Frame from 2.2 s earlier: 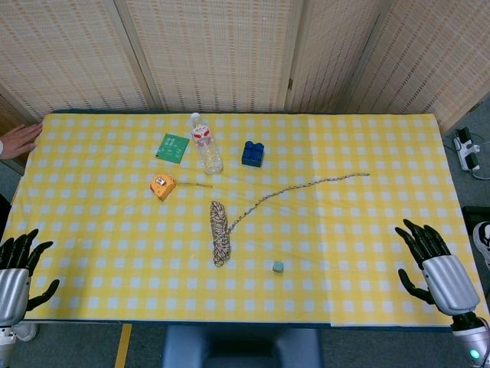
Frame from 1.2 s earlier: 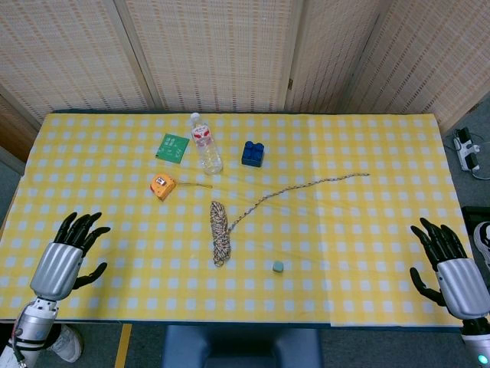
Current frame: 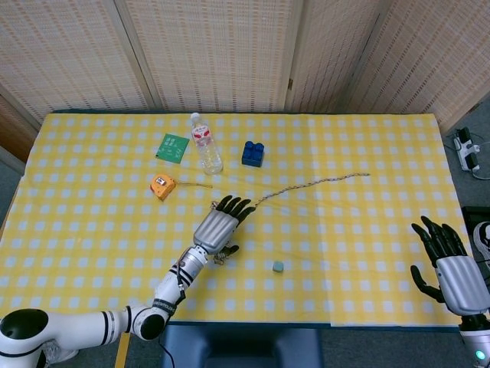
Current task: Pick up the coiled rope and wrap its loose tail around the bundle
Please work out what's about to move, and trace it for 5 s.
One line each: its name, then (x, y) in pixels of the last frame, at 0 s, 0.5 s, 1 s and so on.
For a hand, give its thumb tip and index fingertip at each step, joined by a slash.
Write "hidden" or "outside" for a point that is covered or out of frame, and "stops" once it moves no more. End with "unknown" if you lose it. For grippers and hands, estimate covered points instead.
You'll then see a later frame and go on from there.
coiled speckled rope: (229, 225) (228, 225) (217, 215) (215, 212) (214, 212) (212, 212) (210, 210) (209, 217) (206, 226) (203, 235) (201, 234)
left robot hand: (238, 247)/(255, 209) (237, 248)/(251, 208) (211, 236)/(221, 196) (203, 238)/(208, 206) (203, 235)/(206, 209) (199, 232)/(201, 209) (197, 228)/(199, 209) (194, 234)/(200, 215) (189, 242)/(197, 223) (185, 251)/(193, 231) (183, 251)/(190, 231)
right robot hand: (413, 266)/(412, 224) (412, 265)/(411, 224) (412, 265)/(411, 224) (410, 265)/(409, 223) (411, 265)/(410, 224) (411, 266)/(410, 224) (412, 267)/(410, 225) (394, 258)/(389, 217) (365, 236)/(357, 206) (333, 210)/(323, 195) (314, 203)/(306, 190)

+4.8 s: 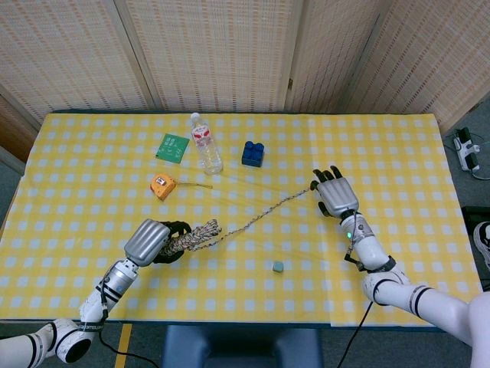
right robot hand: (320, 202)/(312, 189) (305, 203)/(299, 190) (297, 201)/(291, 189) (299, 205)/(295, 197) (304, 211)/(300, 201) (307, 211)/(301, 200) (303, 212)/(296, 200) (301, 212)/(296, 201) (299, 211)/(295, 202) stops

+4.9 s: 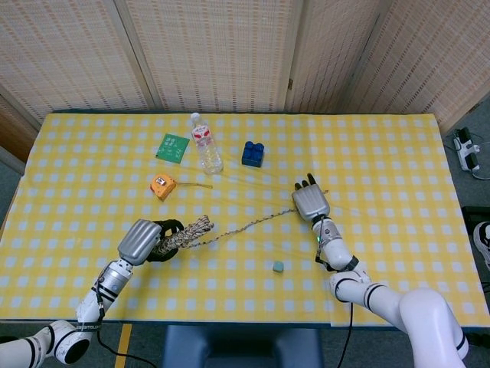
coiled speckled rope: (193, 232) (199, 231) (222, 240) (240, 244) (231, 226) (215, 209) (202, 191) (195, 184) (211, 198) (227, 226) (230, 231)
left robot hand: (177, 249)/(183, 229) (186, 246)/(192, 226) (209, 255)/(217, 234) (232, 258)/(242, 238) (228, 240)/(232, 218) (213, 222)/(212, 203) (201, 205)/(197, 186) (193, 196)/(188, 176) (206, 215)/(204, 191) (218, 243)/(223, 219) (221, 248)/(229, 226)
right robot hand: (298, 210)/(295, 202) (295, 212)/(291, 205) (278, 210)/(275, 203) (246, 203)/(244, 197) (245, 203)/(243, 197) (250, 216)/(248, 210) (259, 240)/(257, 235) (275, 239)/(273, 234) (269, 219)/(269, 213) (259, 205)/(258, 199) (248, 199)/(247, 193)

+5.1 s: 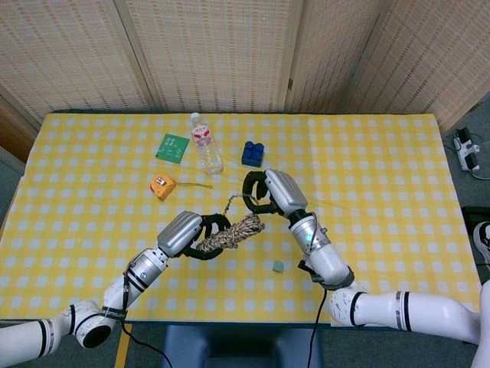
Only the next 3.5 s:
coiled speckled rope: (230, 232) (223, 225) (212, 212) (205, 199) (208, 205) (201, 209) (186, 203) (181, 200)
left robot hand: (222, 248)/(230, 227) (213, 240)/(220, 219) (207, 226)/(209, 205) (200, 214)/(200, 192) (201, 222)/(201, 198) (194, 225)/(195, 200) (181, 218)/(181, 195) (177, 215)/(177, 192)
right robot hand: (246, 198)/(245, 192) (241, 212)/(240, 205) (233, 232)/(232, 225) (243, 232)/(242, 226) (247, 222)/(242, 215) (269, 222)/(261, 181) (348, 246)/(341, 205) (385, 265)/(383, 224)

